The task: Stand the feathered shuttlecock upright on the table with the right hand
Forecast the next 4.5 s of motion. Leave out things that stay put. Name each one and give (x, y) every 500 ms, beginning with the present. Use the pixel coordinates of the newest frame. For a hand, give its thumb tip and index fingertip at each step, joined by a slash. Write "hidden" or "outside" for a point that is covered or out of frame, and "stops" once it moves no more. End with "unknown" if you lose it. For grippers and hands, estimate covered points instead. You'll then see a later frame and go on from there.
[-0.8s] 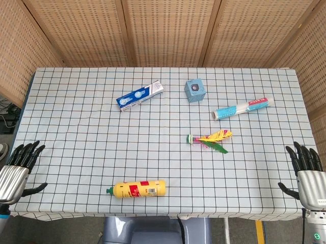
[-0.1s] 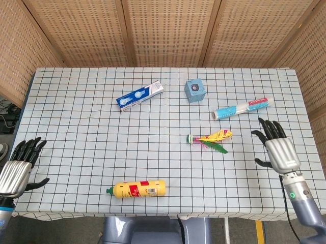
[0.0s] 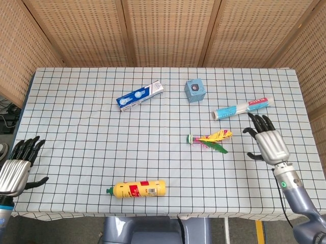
colorful feathered shuttlecock: (209, 140) (209, 140) (209, 140) (209, 140) (208, 138) (205, 136) (197, 135) (181, 137) stops
right robot hand: (248, 154)/(243, 132) (235, 147)/(231, 132) (225, 141)/(221, 131) (224, 137)/(223, 133) (223, 135)/(222, 131) (217, 132)/(216, 129) (201, 132)/(200, 129) (182, 135)/(180, 133) (178, 135)/(157, 116) (225, 137)/(215, 105)

